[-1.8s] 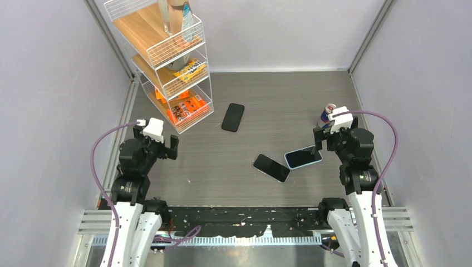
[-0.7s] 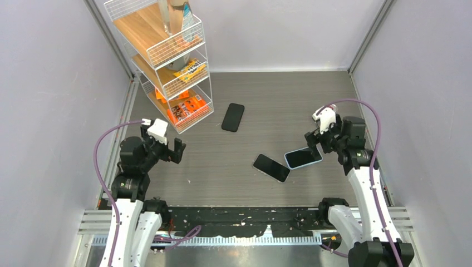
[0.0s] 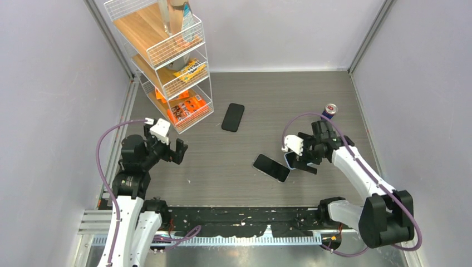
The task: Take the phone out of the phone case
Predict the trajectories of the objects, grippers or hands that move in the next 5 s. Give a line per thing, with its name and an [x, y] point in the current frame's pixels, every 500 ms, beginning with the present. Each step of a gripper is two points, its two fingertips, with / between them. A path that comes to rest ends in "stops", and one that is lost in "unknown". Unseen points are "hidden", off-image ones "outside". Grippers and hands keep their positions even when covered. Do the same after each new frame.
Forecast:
black phone in clear case: [271, 168] [271, 168] [271, 168] [271, 168] [271, 168] [271, 168] [271, 168] [271, 168] [271, 168] [268, 165] [259, 146]
robot's left gripper: [166, 135]/[187, 145] [167, 136]/[187, 146] [167, 136]/[187, 146] [167, 136]/[187, 146] [167, 136]/[187, 146] [167, 136]/[187, 146] [167, 136]/[187, 146] [167, 136]/[187, 146] [168, 137]/[188, 147] [178, 134]/[196, 143] [205, 125]/[219, 131]
robot's right gripper: [305, 168]/[308, 148] [292, 166]/[292, 146] [271, 170]/[275, 152] [267, 173]/[274, 156] [267, 173]/[274, 157] [268, 176]/[275, 159] [269, 177]/[276, 160] [268, 177]/[276, 160] [268, 176]/[275, 161] [265, 174]/[272, 159] [256, 156]/[263, 140]

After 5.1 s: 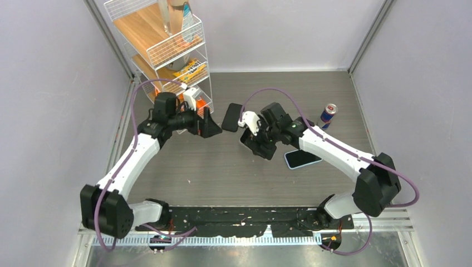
black phone in clear case: [258, 144] [253, 137] [253, 137] [253, 137] [243, 130] [237, 126] [235, 132] [234, 134] [234, 137] stops
robot's left gripper: [208, 124]/[222, 130] [231, 125]/[242, 126] [245, 133]/[249, 133] [248, 133]/[250, 133] [236, 127]/[237, 128] [227, 125]/[227, 127] [226, 131]/[226, 133] [226, 134]/[227, 136] [226, 128]/[228, 140] [227, 120]/[231, 134] [230, 120]/[233, 126]
robot's right gripper: [255, 153]/[262, 137] [250, 145]/[257, 128] [250, 144]/[258, 127] [251, 143]/[259, 126] [254, 144]/[263, 122] [254, 140]/[260, 118] [248, 146]/[248, 131] [244, 144]/[243, 142] [245, 147]/[245, 145] [248, 146]/[248, 144] [249, 147]/[250, 144]

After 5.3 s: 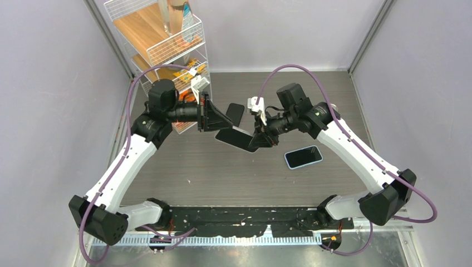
black phone in clear case: [237, 139] [240, 142] [243, 142] [246, 142] [244, 140] [237, 138] [239, 140] [242, 141] stops
robot's left gripper: [232, 122]/[233, 123] [235, 125]/[235, 125] [236, 127]/[236, 127] [238, 127]/[238, 127] [239, 126]/[239, 126] [238, 126]/[238, 126] [223, 119]/[227, 122] [211, 130]/[215, 151] [223, 142]/[224, 155] [227, 149]/[227, 150] [228, 148]/[228, 152]
robot's right gripper: [250, 146]/[250, 144] [253, 148]/[253, 146] [255, 149]/[256, 146] [259, 148]/[259, 146] [260, 147]/[261, 145] [250, 143]/[250, 140] [254, 144]/[254, 141] [257, 148]/[257, 145] [256, 151]/[256, 148] stops

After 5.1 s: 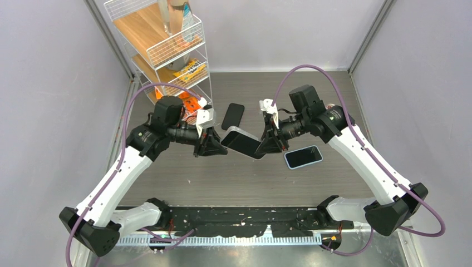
black phone in clear case: [243, 143] [244, 144] [246, 148] [246, 152] [246, 152] [245, 149] [244, 143] stops
robot's left gripper: [228, 148]/[228, 152] [229, 150]/[229, 152] [231, 154]/[231, 157] [231, 157]/[230, 160] [230, 155]/[229, 157] [227, 143]/[224, 158] [225, 140]/[224, 160] [230, 142]/[230, 151] [232, 144]/[232, 148] [231, 147]/[231, 150] [231, 149]/[231, 152]
robot's right gripper: [256, 152]/[256, 150] [257, 153]/[256, 151] [258, 158]/[258, 156] [257, 162]/[256, 160] [257, 164]/[257, 162] [257, 160]/[256, 158] [257, 153]/[256, 151] stops

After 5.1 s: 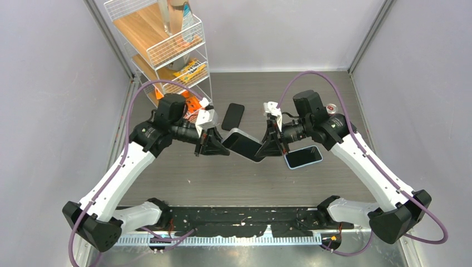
black phone in clear case: [244, 145] [243, 150] [243, 152] [245, 154] [244, 154] [243, 152] [242, 147] [243, 147] [242, 145] [233, 129] [234, 134]
robot's left gripper: [231, 150]/[231, 152] [231, 155]/[229, 158] [230, 157]/[228, 160] [230, 156]/[228, 159] [228, 152]/[226, 155] [220, 139]/[215, 156] [222, 124]/[224, 150] [240, 138]/[241, 148] [238, 143]/[238, 146] [228, 125]/[228, 128] [229, 123]/[229, 125]
robot's right gripper: [256, 155]/[256, 152] [255, 160]/[254, 158] [254, 163]/[254, 161] [255, 165]/[254, 163] [255, 167]/[254, 165] [254, 161]/[254, 159] [254, 156]/[254, 153] [253, 156]/[253, 153] [253, 156]/[253, 145] [251, 137]/[253, 123] [244, 127]/[244, 126]

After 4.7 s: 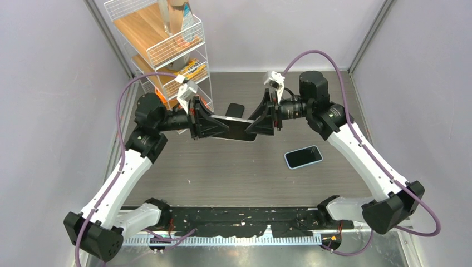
black phone in clear case: [232, 128] [235, 138] [239, 149] [240, 150] [237, 152] [237, 151] [237, 149] [236, 150] [234, 151] [231, 151] [229, 151]
robot's left gripper: [228, 124]/[229, 127] [228, 123]/[229, 130] [230, 129]/[231, 149] [235, 146]/[235, 157] [234, 153]/[234, 156] [230, 154]/[231, 157] [233, 153]/[233, 155] [233, 153]/[233, 156] [229, 154]/[229, 157] [226, 154]/[226, 157] [224, 154]/[224, 157]
robot's right gripper: [247, 130]/[247, 121] [246, 130]/[246, 128] [247, 148]/[246, 146] [247, 146]/[247, 143] [247, 148]/[247, 136] [250, 137]/[250, 125] [248, 141]/[247, 133] [246, 140]/[246, 137] [245, 144]/[244, 141] [243, 145]/[242, 143] [242, 145]/[240, 143]

